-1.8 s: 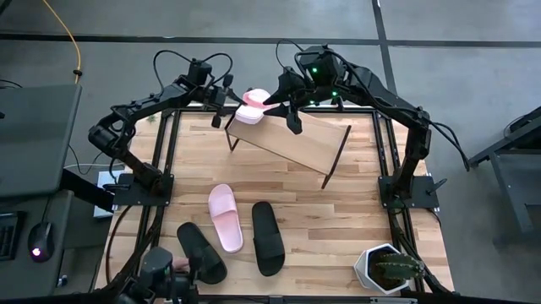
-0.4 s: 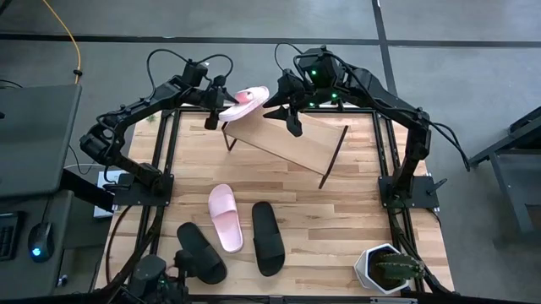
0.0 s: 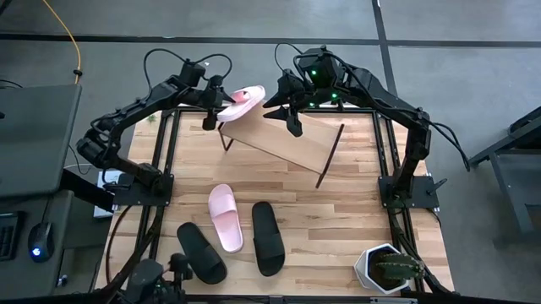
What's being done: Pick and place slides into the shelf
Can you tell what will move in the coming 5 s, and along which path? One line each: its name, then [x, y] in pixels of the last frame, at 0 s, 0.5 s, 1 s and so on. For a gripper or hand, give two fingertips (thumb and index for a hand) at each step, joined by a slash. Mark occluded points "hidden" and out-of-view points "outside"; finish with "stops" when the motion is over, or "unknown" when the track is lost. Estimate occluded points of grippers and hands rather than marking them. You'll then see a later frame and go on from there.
pink slide sandal: [242, 104] [241, 104] [238, 105] [240, 110] [242, 115] stops
hand on the left: [169, 274]/[173, 281] [165, 278]/[170, 285] [154, 277]/[162, 288] [153, 281]/[162, 292] [153, 285]/[162, 296] outside outside outside outside outside outside
robot's left gripper: [233, 102]/[231, 115] [231, 102]/[230, 115] [225, 98]/[225, 111] [225, 97]/[226, 110] [232, 96]/[234, 109] [220, 71]/[227, 84] [210, 66]/[219, 79] stops
robot's right gripper: [263, 117]/[263, 109] [262, 119]/[262, 111] [263, 120]/[263, 112] [263, 120]/[263, 113] [265, 119]/[266, 111] [266, 109]/[269, 102] [254, 114]/[256, 107] [248, 119]/[250, 111] [250, 114]/[252, 107] [248, 116]/[250, 109] [253, 111]/[253, 108]

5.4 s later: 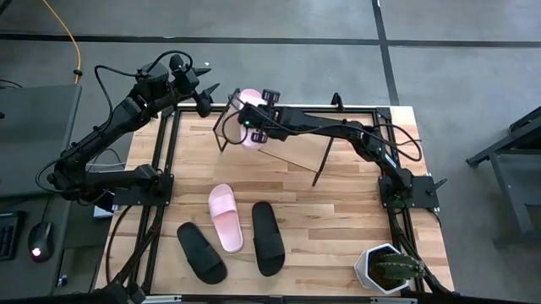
pink slide sandal: [251, 119] [260, 120] [264, 123] [266, 125] stops
robot's left gripper: [211, 70]/[219, 83] [211, 70]/[219, 83] [211, 70]/[219, 83] [211, 71]/[219, 83] [211, 71]/[219, 84] [215, 77]/[222, 90] [219, 100]/[222, 113] [222, 122]/[223, 135] [216, 131]/[217, 143] [216, 157]/[213, 167] [214, 172]/[213, 181]
robot's right gripper: [259, 110]/[260, 110] [269, 113]/[269, 113] [271, 117]/[271, 117] [276, 119]/[276, 119] [274, 124]/[277, 120] [271, 125]/[277, 115] [263, 139]/[267, 127] [259, 155]/[263, 143] [243, 194]/[244, 181] [246, 200]/[246, 187] [251, 200]/[251, 187]

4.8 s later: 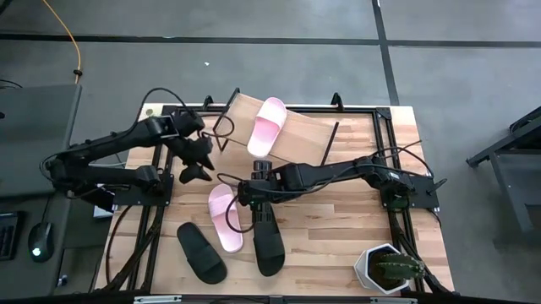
pink slide sandal: [226, 218] [226, 218] [226, 218] [226, 218] [226, 218] [226, 221] [227, 222] [227, 225] [229, 223] [234, 212] [236, 195]
robot's left gripper: [213, 171]/[211, 180] [215, 173]/[215, 181] [221, 183]/[222, 190] [220, 187]/[222, 194] [218, 192]/[220, 198] [220, 202]/[221, 210] [221, 203]/[221, 210] [221, 207]/[221, 208] [222, 208]/[222, 208] [228, 198]/[228, 198] [228, 185]/[228, 185]
robot's right gripper: [250, 200]/[251, 187] [250, 200]/[250, 187] [250, 200]/[250, 187] [251, 203]/[250, 190] [251, 203]/[250, 190] [250, 203]/[249, 190] [250, 204]/[249, 190] [250, 203]/[249, 190] [250, 203]/[249, 190] [243, 197]/[245, 184] [235, 187]/[238, 172]

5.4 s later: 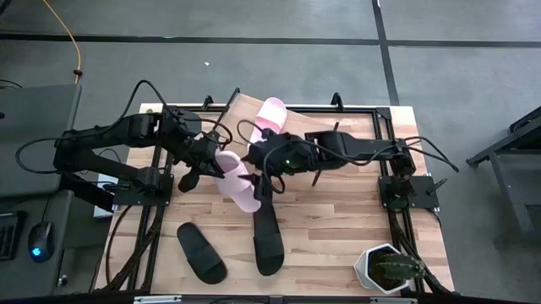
pink slide sandal: [237, 182] [237, 178] [242, 176] [243, 176] [243, 177] [236, 153] [229, 130] [225, 113] [224, 100] [229, 105] [232, 108]
robot's left gripper: [224, 177]/[224, 177] [223, 174]/[223, 174] [228, 171]/[228, 171] [229, 172]/[229, 172] [229, 172]/[229, 173] [231, 158]/[229, 165] [218, 127]/[219, 143] [198, 117]/[200, 134] [194, 120]/[195, 136] stops
robot's right gripper: [239, 174]/[242, 160] [237, 155]/[240, 143] [232, 155]/[235, 143] [230, 160]/[232, 149] [230, 155]/[231, 154] [232, 142]/[232, 141] [228, 102]/[228, 102] [224, 73]/[224, 73] [232, 70]/[232, 70] [237, 78]/[238, 78] [241, 82]/[242, 82]

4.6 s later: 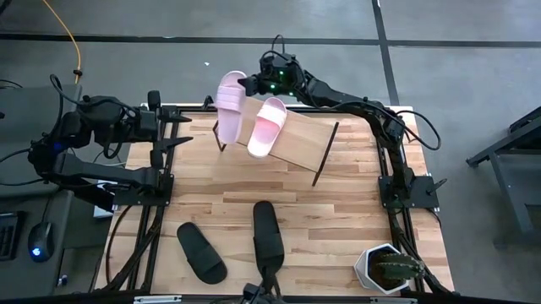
pink slide sandal: [231, 107] [232, 109] [235, 111] [237, 114] stops
robot's right gripper: [239, 80]/[240, 80] [241, 83]/[242, 83] [245, 87]/[246, 87] [247, 92]/[249, 91] [248, 94]/[255, 92] [259, 99]/[269, 95] [258, 93]/[268, 88] [252, 104]/[259, 99] [255, 107]/[255, 107] stops

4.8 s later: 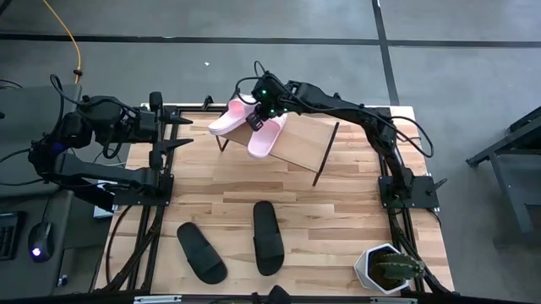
robot's left gripper: [195, 123]/[195, 139] [197, 126]/[197, 141] [197, 127]/[197, 143] [197, 127]/[197, 143] [197, 127]/[197, 143] [197, 127]/[197, 143] [197, 127]/[197, 143] [197, 130]/[197, 145] [196, 144]/[193, 158] [204, 160]/[201, 173] [208, 172]/[203, 184]
robot's right gripper: [255, 112]/[255, 112] [257, 110]/[257, 110] [261, 103]/[261, 103] [279, 117]/[279, 117] [283, 126]/[283, 126] [280, 129]/[280, 129] [273, 128]/[273, 128] [274, 130]/[274, 130] [271, 140]/[271, 140] [263, 177]/[263, 177] [258, 187]/[258, 187]

